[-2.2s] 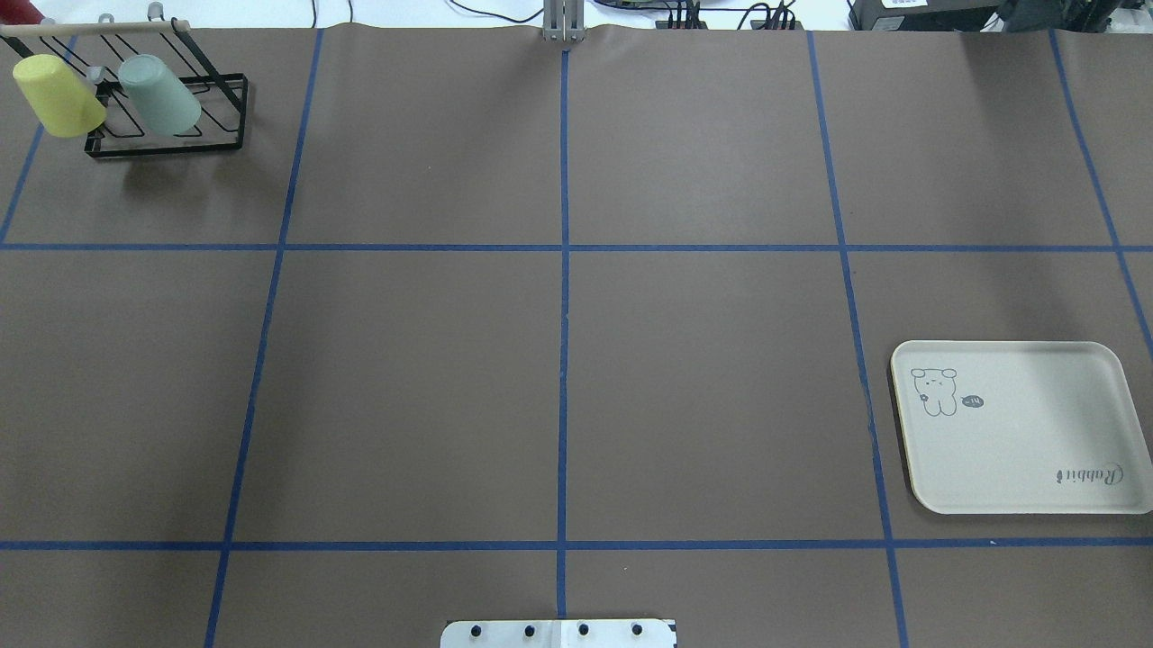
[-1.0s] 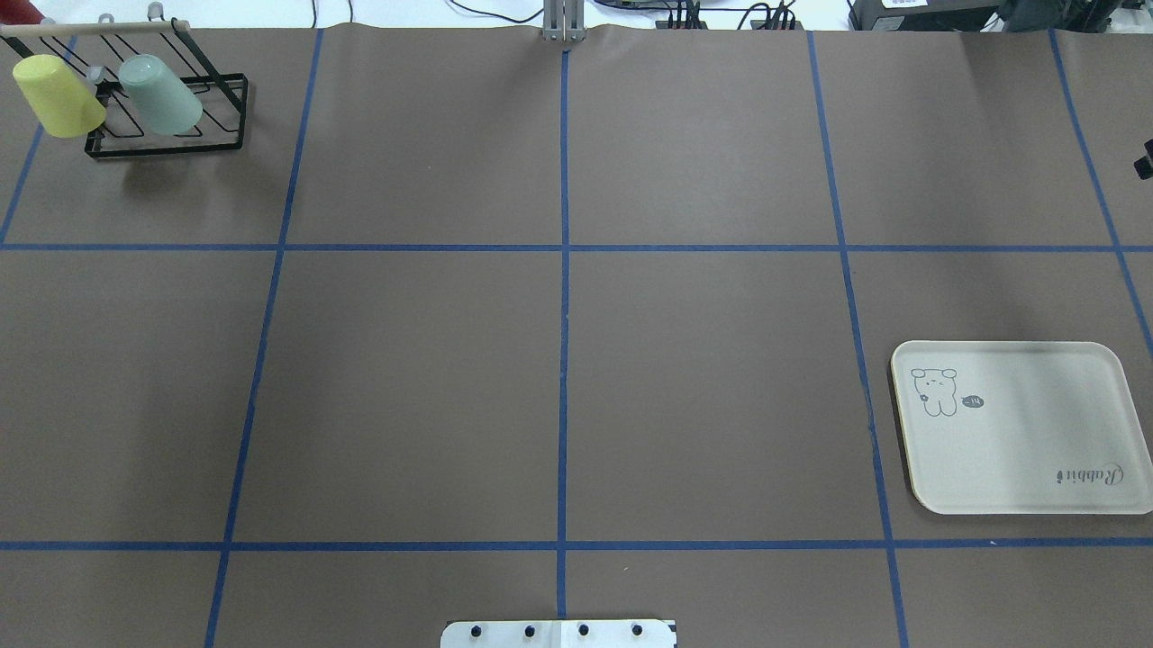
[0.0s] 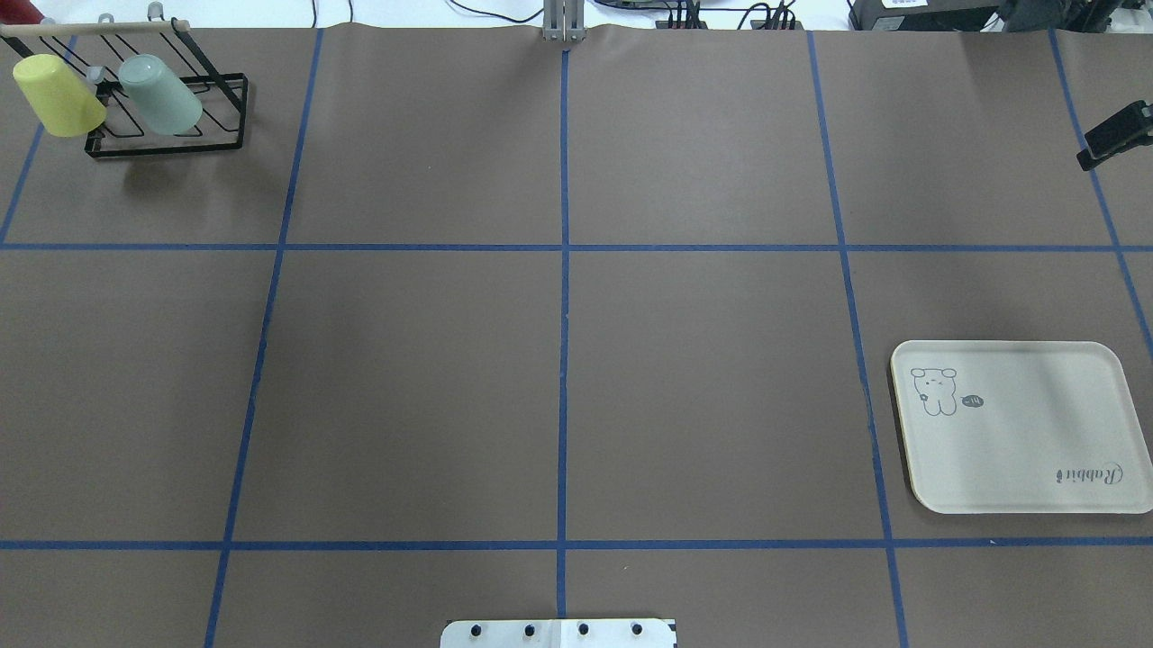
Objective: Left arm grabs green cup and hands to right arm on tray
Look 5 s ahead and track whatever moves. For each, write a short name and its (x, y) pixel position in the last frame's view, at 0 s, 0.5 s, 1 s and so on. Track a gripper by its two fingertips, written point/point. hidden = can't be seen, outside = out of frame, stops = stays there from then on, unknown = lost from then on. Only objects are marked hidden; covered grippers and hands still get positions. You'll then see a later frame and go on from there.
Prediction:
robot's left gripper: outside outside (111, 12)/(184, 19) (122, 25)/(194, 37) (112, 30)/(183, 44) (113, 51)/(181, 64) (111, 60)/(178, 71) stops

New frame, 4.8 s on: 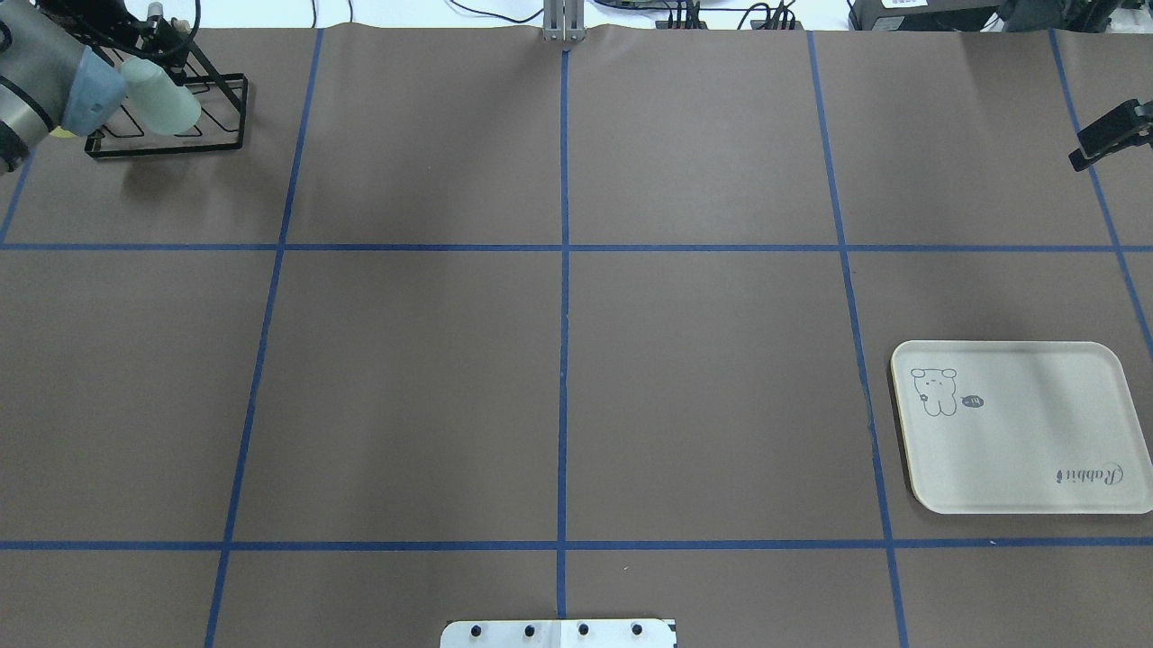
pale green cup: (159, 94) (159, 94) (159, 94) (160, 94) (164, 95) (164, 95) (162, 95) (161, 94) (160, 91) (156, 80) (148, 58)
robot's left gripper: (113, 65)/(179, 75) (116, 66)/(183, 77) (117, 71)/(184, 82) (121, 74)/(186, 85) (127, 76)/(183, 85) (126, 75)/(182, 85) (123, 73)/(180, 82) (121, 72)/(178, 81) (127, 71)/(173, 78) (122, 59)/(169, 67) (108, 32)/(155, 37)

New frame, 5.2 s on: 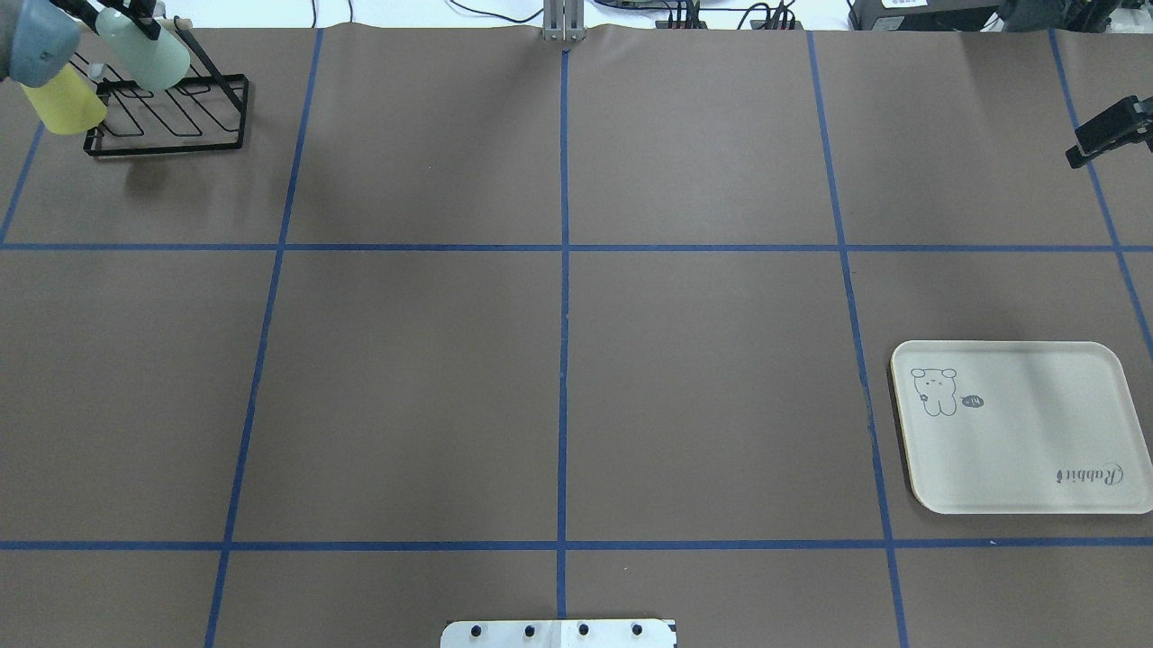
pale green cup: (144, 49) (152, 30) (160, 11) (188, 4) (223, 16) (246, 43) (288, 98) (345, 159) (394, 182) (426, 203) (447, 235)
robot's left gripper: (101, 16)/(148, 20) outside outside outside (185, 6)/outside (219, 55)/(242, 9) (255, 112)/(269, 57) (318, 182)/(332, 121) (384, 214)/(384, 140) (415, 241)/(415, 170) (442, 287)/(447, 220)
robot's right gripper: (1074, 160)/(1146, 144) (1073, 159)/(1145, 144) (1033, 136)/(1102, 131) (946, 110)/(1010, 122) (887, 99)/(944, 126) (851, 90)/(897, 131) (836, 88)/(863, 147) (818, 111)/(824, 178) (773, 160)/(744, 235) (753, 204)/(698, 280) (677, 234)/(639, 311)

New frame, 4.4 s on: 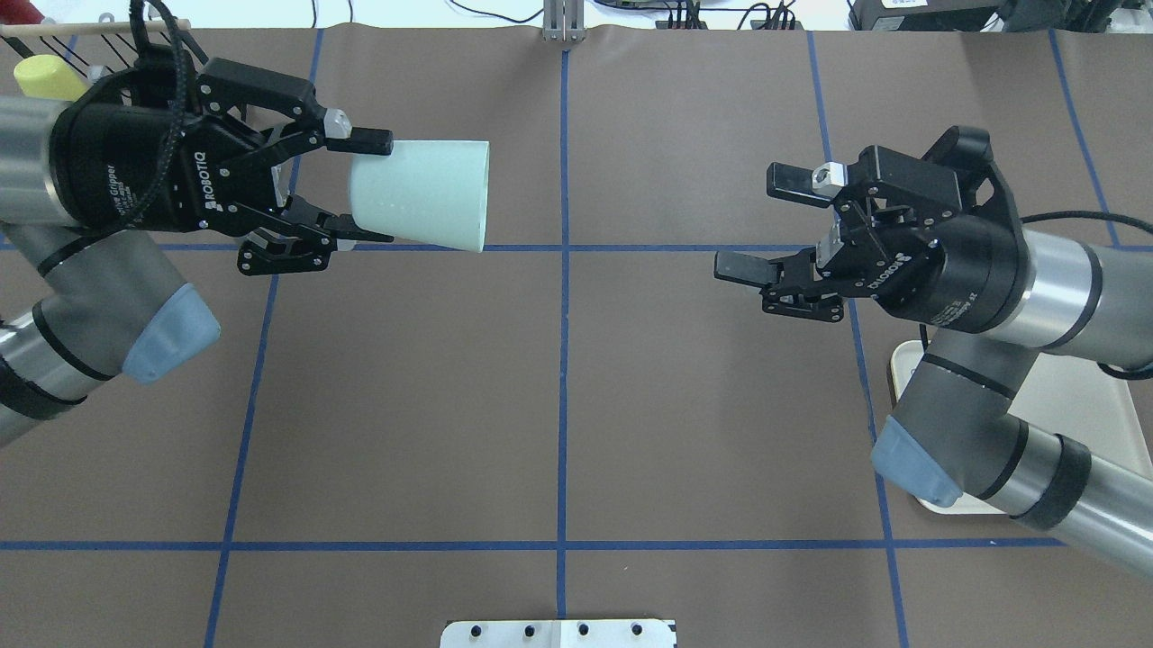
pale green cup: (420, 194) (442, 227) (463, 259) (480, 283) (482, 291) (482, 300) stops
robot's left gripper: (408, 232)/(407, 159) (437, 278)/(441, 210) (448, 296)/(454, 230) (454, 306)/(461, 241) (455, 310)/(463, 244) (458, 322)/(466, 256) stops
robot's right gripper: (760, 194)/(705, 271) (703, 231)/(660, 308) (619, 224)/(589, 306) (568, 206)/(546, 292) (538, 210)/(521, 293) (530, 213)/(516, 288) (531, 214)/(516, 288) (529, 219)/(516, 290) (518, 233)/(510, 282) (516, 246)/(511, 280) (516, 249)/(511, 282)

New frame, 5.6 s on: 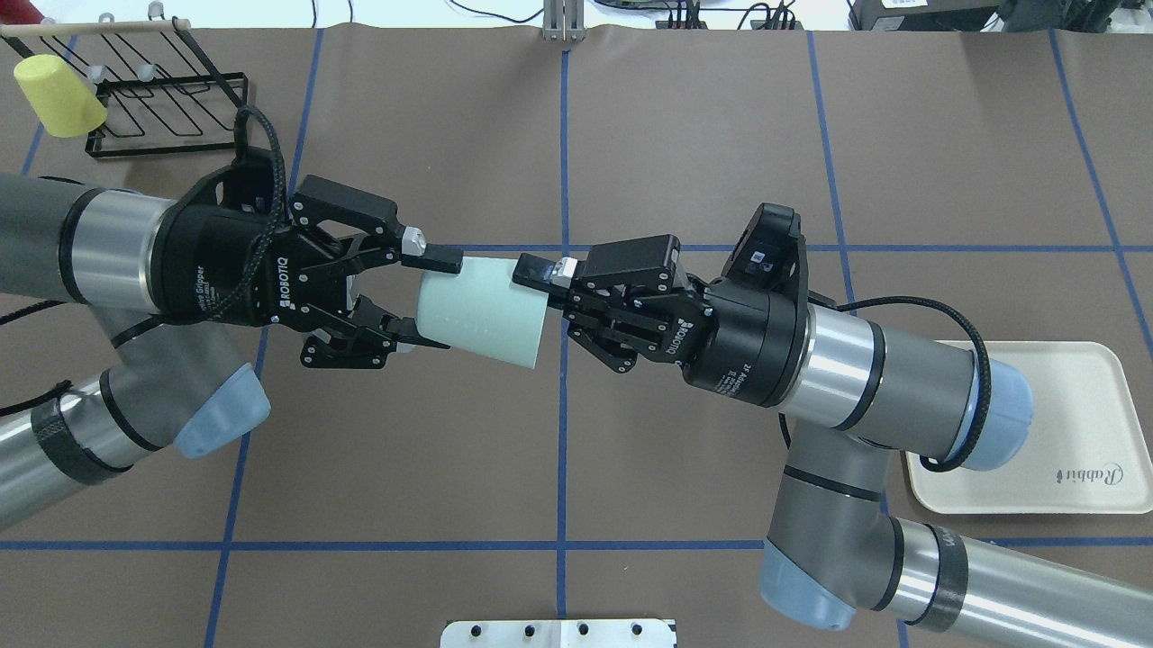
pale green cup: (485, 310) (491, 306) (542, 282) (665, 220) (798, 186) (928, 169) (1019, 191) (1050, 232) (1067, 263) (1083, 284) (1075, 316)
robot's left gripper: (457, 330)/(466, 265) (447, 333)/(454, 254) (444, 332)/(451, 255) (427, 320)/(436, 262) (358, 256)/(377, 221) (211, 206)/(241, 197) (39, 180)/(89, 194) outside outside outside outside
robot's right gripper: (514, 269)/(513, 278) (518, 275)/(517, 278) (553, 258)/(553, 261) (669, 185)/(670, 187) (782, 153)/(784, 154) (922, 150)/(924, 151) (1005, 174)/(1007, 174) (1027, 215)/(1030, 215) (1047, 255)/(1050, 255) (1057, 271)/(1060, 271) (1054, 310)/(1057, 310)

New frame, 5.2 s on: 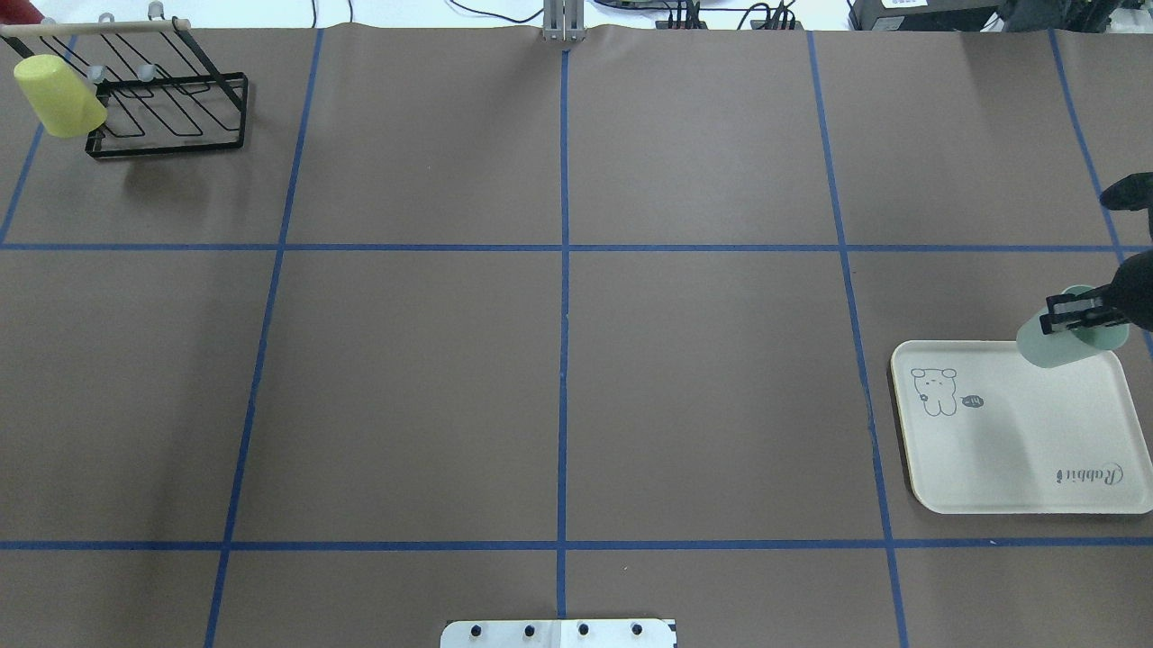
pale green cup: (1072, 328) (1061, 367) (1051, 407) (1043, 417) (1035, 421) stops
robot's right gripper: (1038, 330)/(1041, 330) (1010, 374)/(1013, 374) (1027, 410)/(1031, 409) (1013, 417)/(1016, 416) (985, 415)/(1027, 410) (990, 387)/(1065, 380) (1056, 310)/(1135, 294) outside outside outside outside

